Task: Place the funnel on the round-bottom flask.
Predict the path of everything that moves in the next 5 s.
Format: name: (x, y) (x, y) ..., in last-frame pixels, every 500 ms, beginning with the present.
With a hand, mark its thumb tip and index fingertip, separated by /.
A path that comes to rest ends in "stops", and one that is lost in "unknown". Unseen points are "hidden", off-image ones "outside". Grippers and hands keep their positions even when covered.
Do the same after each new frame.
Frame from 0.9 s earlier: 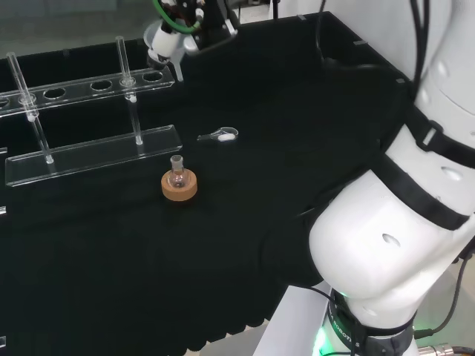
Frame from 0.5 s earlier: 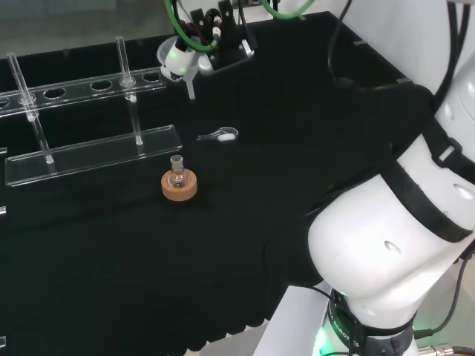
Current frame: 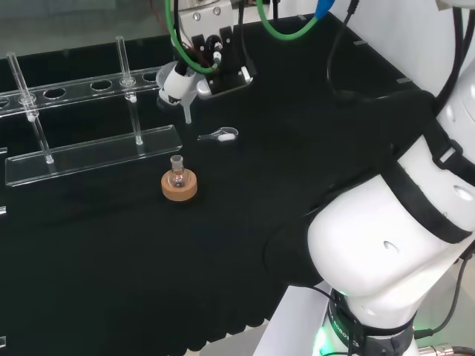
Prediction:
translucent plastic funnel: (179, 88) (172, 111) (168, 120) (168, 125) (169, 127) (170, 129) (171, 136) (171, 143) (173, 146) stops
robot hand: (165, 105)/(192, 91) (158, 127)/(186, 112) (155, 134)/(182, 120) (155, 138)/(181, 125) (156, 140)/(183, 127) (157, 141)/(185, 129) (158, 148)/(185, 136) (159, 154)/(186, 141) (160, 158)/(187, 144) stops

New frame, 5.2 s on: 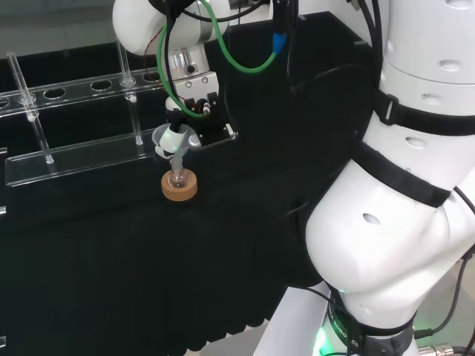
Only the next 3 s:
robot hand: (162, 159)/(189, 146) (163, 161)/(190, 146) (162, 162)/(189, 146) (158, 162)/(189, 146) (155, 156)/(190, 143) (154, 141)/(195, 133) (156, 129)/(202, 124)

